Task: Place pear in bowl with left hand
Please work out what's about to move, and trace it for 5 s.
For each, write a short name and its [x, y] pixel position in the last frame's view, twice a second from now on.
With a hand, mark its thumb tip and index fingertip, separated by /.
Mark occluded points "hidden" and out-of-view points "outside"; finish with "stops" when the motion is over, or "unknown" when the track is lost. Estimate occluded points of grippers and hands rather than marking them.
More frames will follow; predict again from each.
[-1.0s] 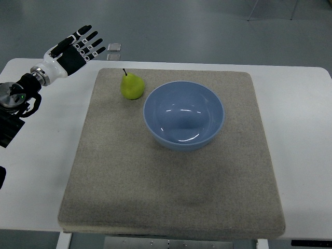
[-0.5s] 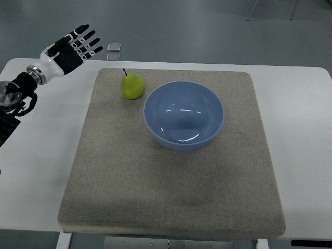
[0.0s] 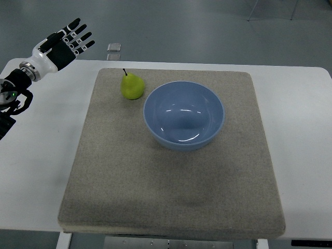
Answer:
green pear: [132, 86] [132, 86] [132, 86] [132, 86] [132, 86] [132, 86] [131, 86] [128, 69] [132, 50] [172, 92] [180, 101]
black and white robot hand: [78, 23]/[79, 19] [101, 47]/[101, 29] [113, 66]/[117, 41] [118, 81]/[128, 54] [123, 96]/[139, 67] [126, 101]/[143, 75] [128, 99]/[142, 78] [125, 84]/[140, 61] [126, 67]/[146, 41] [161, 108]/[190, 87] [169, 117]/[198, 97]

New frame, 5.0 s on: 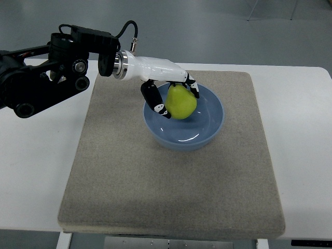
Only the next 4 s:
green pear: [181, 102] [178, 120] stops
black and white robot hand: [170, 117]/[198, 97] [164, 119]/[201, 90] [155, 71]/[175, 31] [119, 27]/[120, 3] [96, 16]/[97, 0] [81, 19]/[81, 9] [78, 18]/[80, 10] [80, 21]/[83, 13] [83, 24]/[86, 17]

